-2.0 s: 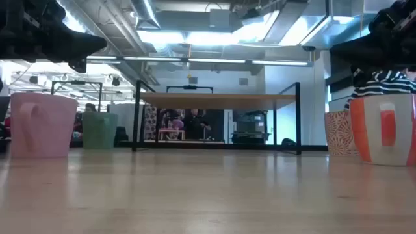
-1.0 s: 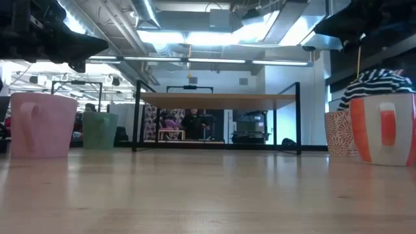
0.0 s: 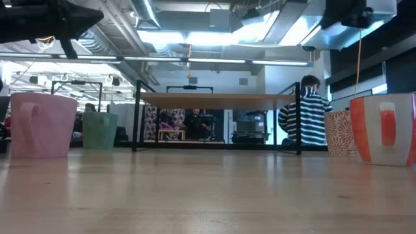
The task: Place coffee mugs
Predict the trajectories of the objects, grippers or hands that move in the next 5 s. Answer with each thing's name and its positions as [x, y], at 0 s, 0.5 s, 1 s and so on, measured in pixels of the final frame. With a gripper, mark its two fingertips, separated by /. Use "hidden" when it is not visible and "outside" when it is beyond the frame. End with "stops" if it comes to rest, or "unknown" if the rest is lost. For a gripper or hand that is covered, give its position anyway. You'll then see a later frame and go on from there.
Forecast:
orange and white striped mug: [387, 130] [387, 130] [387, 130] [387, 130] [376, 130] [361, 129] [327, 95] [290, 49] [274, 50] [271, 71] [269, 81]
robot's left gripper: [103, 15]/[103, 14] [104, 22]/[104, 21] [104, 21]/[104, 21] [104, 21]/[104, 21] [105, 24]/[105, 23] [106, 26]/[106, 26] [106, 29]/[106, 28] [106, 31]/[106, 30] [107, 34]/[107, 33] [108, 35]/[108, 35] [108, 38]/[108, 38]
robot's right gripper: [325, 31]/[325, 32] [352, 68]/[362, 73] [363, 98]/[375, 100] [357, 117]/[372, 120] [359, 118]/[360, 118] [345, 117]/[345, 117] [315, 79]/[315, 79] [280, 32]/[280, 32] [266, 40]/[266, 40] [261, 69]/[261, 69] [260, 75]/[260, 75]

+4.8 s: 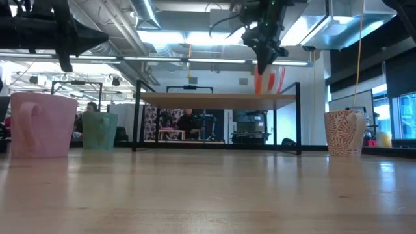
orange and white striped mug: [270, 80] [268, 82] [266, 82] [264, 81] [263, 81] stops
robot's right gripper: [261, 75]/[261, 75] [259, 78]/[259, 78] [257, 78]/[260, 79] [250, 77]/[256, 79] [259, 57]/[264, 58] [279, 55]/[285, 58] [275, 76]/[281, 79] [267, 74]/[273, 78] [262, 72]/[268, 76] [261, 52]/[267, 56] [235, 55]/[240, 56]

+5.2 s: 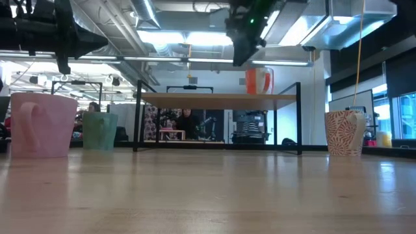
red floral patterned mug: [345, 133] [345, 133] [345, 133] [345, 133] [345, 133] [345, 133] [348, 132] [352, 131] [322, 126] [292, 121] [265, 127]
robot's right gripper: [234, 67]/[238, 67] [242, 79]/[245, 76] [226, 43]/[229, 46] [279, 37]/[282, 42] [324, 78]/[334, 81] [329, 106]/[338, 108] [336, 120]/[339, 120] [342, 113]/[342, 113] [321, 96]/[321, 96] [289, 99]/[289, 99] [248, 106]/[248, 106]

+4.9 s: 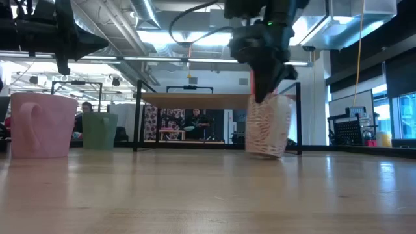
red floral patterned mug: [268, 126] [250, 129] [246, 129] [246, 129] [246, 129] [246, 129] [246, 129] [246, 129] [245, 128] [242, 106] [237, 56]
robot's left gripper: [108, 43]/[108, 42] [108, 43]/[108, 42] [108, 41]/[109, 38] [133, 21]/[136, 11] [196, 26]/[202, 18] [231, 44]/[240, 34] [232, 90]/[241, 86] [230, 112]/[240, 109] [233, 121]/[238, 121] [236, 77]/[237, 77] [230, 44]/[230, 44]
robot's right gripper: [256, 104]/[256, 104] [233, 106]/[237, 109] [241, 48]/[247, 60] [296, 39]/[299, 52] [313, 48]/[314, 57] [321, 58]/[321, 64] [331, 68]/[332, 72] [332, 69]/[333, 73] [334, 69]/[334, 73] [334, 53]/[334, 59] [337, 40]/[338, 47]

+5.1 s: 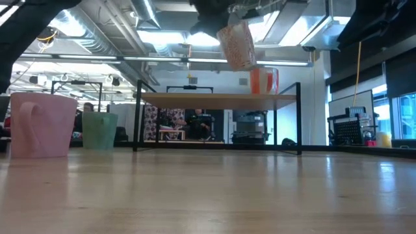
red floral patterned mug: [237, 46] [228, 73] [231, 78] [233, 77] [232, 78] [237, 79] stops
robot's left gripper: [229, 46]/[229, 46] [220, 68]/[221, 68] [224, 75]/[225, 75] [225, 74]/[226, 73] [226, 74]/[229, 73] [227, 72]/[232, 70] [232, 56]/[236, 54] [242, 21]/[245, 16] outside outside [162, 2]/outside
robot's right gripper: [338, 43]/[339, 49] [341, 62]/[344, 65] [341, 63]/[345, 66] [341, 63]/[345, 67] [342, 63]/[345, 67] [343, 63]/[346, 67] [342, 63]/[345, 67] [337, 39]/[335, 51] [347, 18]/[341, 43] outside/[341, 11] outside

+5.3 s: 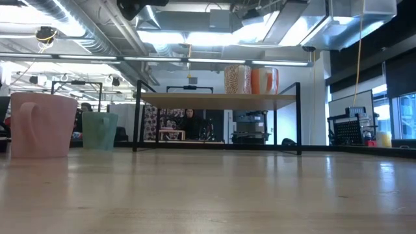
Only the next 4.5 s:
blue and white mug: hidden hidden hidden [375, 79] [328, 120] [322, 126] [322, 126] [322, 126] [322, 126] [315, 126]
robot's left gripper: outside [167, 1]/outside [168, 2]/outside [168, 2]/outside [168, 1]/outside outside [197, 6]/outside [266, 41]/[278, 27] [278, 91]/[295, 83] [282, 113]/[298, 108]
robot's right gripper: outside outside outside [353, 58]/[354, 58] [308, 105]/[309, 105] [297, 110]/[303, 113] [316, 2]/[317, 24] [405, 11]/[394, 31] outside outside

